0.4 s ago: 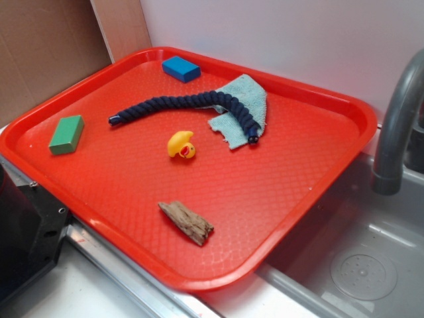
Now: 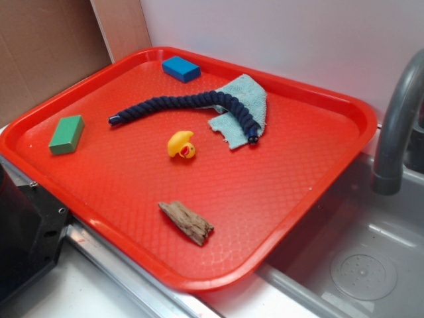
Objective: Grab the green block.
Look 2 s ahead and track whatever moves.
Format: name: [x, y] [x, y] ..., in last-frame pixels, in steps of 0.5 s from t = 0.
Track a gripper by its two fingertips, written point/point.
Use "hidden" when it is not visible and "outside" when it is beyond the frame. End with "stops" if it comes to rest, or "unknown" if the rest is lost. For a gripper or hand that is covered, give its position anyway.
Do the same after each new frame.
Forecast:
black robot gripper: outside [23, 70]/[57, 70] [23, 116]/[61, 107] [39, 132]/[75, 127] [49, 140]/[82, 139]

